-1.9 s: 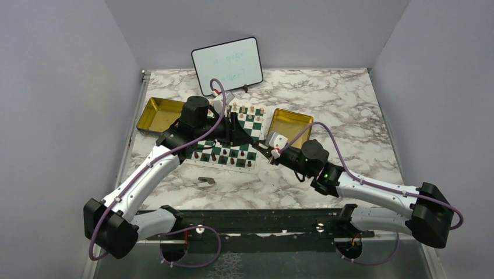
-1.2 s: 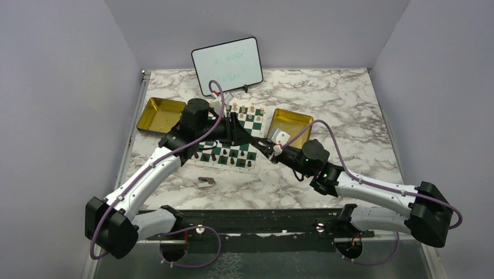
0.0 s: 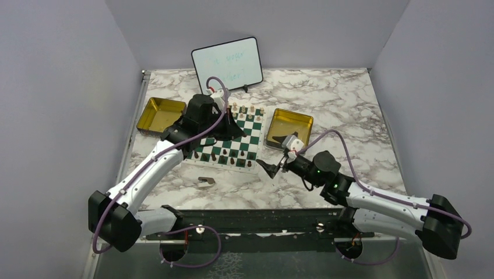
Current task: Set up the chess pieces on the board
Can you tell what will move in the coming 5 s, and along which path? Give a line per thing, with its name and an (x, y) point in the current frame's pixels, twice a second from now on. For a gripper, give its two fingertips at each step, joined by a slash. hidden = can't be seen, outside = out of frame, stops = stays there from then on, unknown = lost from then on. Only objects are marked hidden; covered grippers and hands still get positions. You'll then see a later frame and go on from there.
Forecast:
dark chess pawn: (245, 136) hidden hidden hidden hidden (215, 148) stops
robot's left gripper: (243, 133)/(243, 133) (228, 134)/(229, 134) (215, 134)/(216, 134) (215, 142)/(215, 142) (216, 144)/(216, 144) (216, 147)/(216, 147) (215, 148)/(217, 148) (214, 149)/(219, 149) (214, 134)/(221, 134) (180, 115)/(189, 112) (160, 107)/(168, 102)
robot's right gripper: (256, 159)/(271, 137) (265, 159)/(281, 139) (268, 160)/(285, 140) (269, 160)/(285, 140) (269, 160)/(285, 140) (269, 160)/(285, 140) (268, 160)/(285, 140) (268, 160)/(285, 140) (267, 162)/(283, 142) (260, 157)/(277, 142) (266, 150)/(286, 138)

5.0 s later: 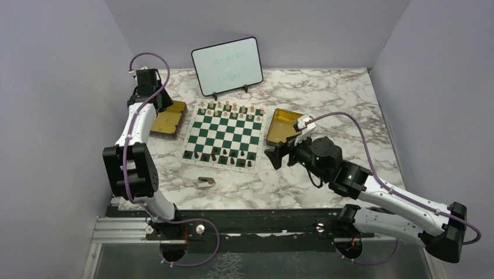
robot's left gripper: (160, 107)/(168, 102) (154, 111)/(162, 104) (149, 125)/(154, 117) (154, 139)/(158, 129) (155, 130)/(156, 129) (149, 125)/(149, 125) (145, 127)/(145, 127) (142, 120)/(142, 120) (146, 116)/(146, 116) (140, 112)/(148, 112) (135, 107)/(142, 100)
robot's right gripper: (266, 150)/(286, 138) (267, 149)/(289, 138) (267, 134)/(290, 122) (264, 128)/(288, 115) (259, 124)/(283, 111) stops

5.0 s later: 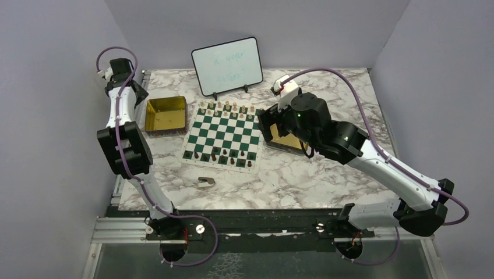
robot's left gripper: (135, 107)/(142, 100) (155, 124)/(158, 115) (158, 132)/(160, 122) (155, 132)/(157, 121) (161, 137)/(162, 128) (161, 138)/(162, 132) (155, 130)/(155, 130) (147, 118)/(147, 118) (144, 117)/(144, 117) (141, 107)/(141, 107) (146, 106)/(146, 106)

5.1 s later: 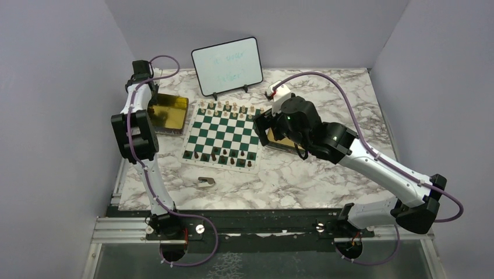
robot's left gripper: (146, 105)/(147, 105) (142, 97)/(149, 97) (146, 109)/(149, 109) (146, 101)/(149, 101) (145, 106)/(149, 106) (145, 113)/(149, 112) (147, 113)/(150, 112) (147, 116)/(151, 115) stops

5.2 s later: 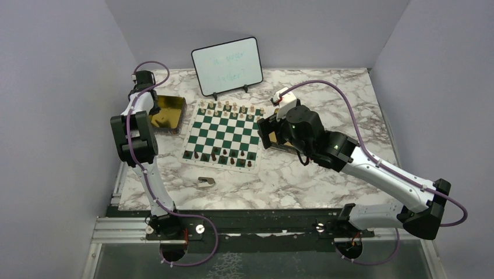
robot's left gripper: (147, 116)/(151, 115) (147, 116)/(151, 114) (143, 116)/(148, 115) (143, 117)/(148, 115) (145, 115)/(149, 113) (149, 112)/(153, 111) (147, 110)/(151, 109) (148, 112)/(152, 111) (149, 113)/(150, 113) (145, 101)/(145, 101) (175, 112)/(175, 112)
robot's right gripper: (259, 131)/(282, 118) (259, 131)/(282, 117) (258, 130)/(281, 116) (258, 130)/(281, 117) (258, 130)/(281, 117) (258, 130)/(281, 117) (258, 130)/(281, 117) (258, 130)/(281, 117) (258, 130)/(281, 117) (258, 130)/(281, 118) (266, 140)/(289, 129)

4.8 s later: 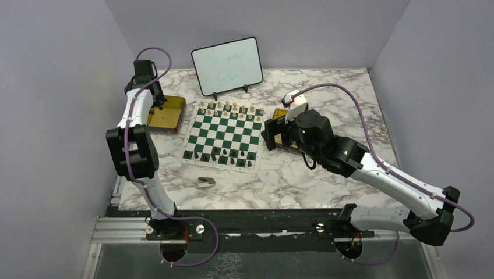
dark chess pawn: (161, 108) (192, 127) (197, 139) (205, 143) (207, 145) stops
robot's left gripper: (159, 105)/(160, 105) (194, 126)/(194, 126) (197, 135)/(198, 135) (204, 139)/(205, 139) (207, 142)/(208, 141) (206, 145)/(207, 145) (207, 144)/(208, 144) (207, 144)/(208, 144) (206, 145)/(209, 145) (203, 131)/(208, 131) (166, 114)/(171, 114)
robot's right gripper: (262, 132)/(286, 121) (272, 146)/(295, 135) (279, 142)/(302, 132) (277, 146)/(300, 137) (277, 146)/(300, 136) (278, 145)/(300, 136) (278, 145)/(301, 136) (281, 143)/(304, 134) (281, 143)/(304, 134) (281, 143)/(304, 134) (279, 150)/(301, 141)

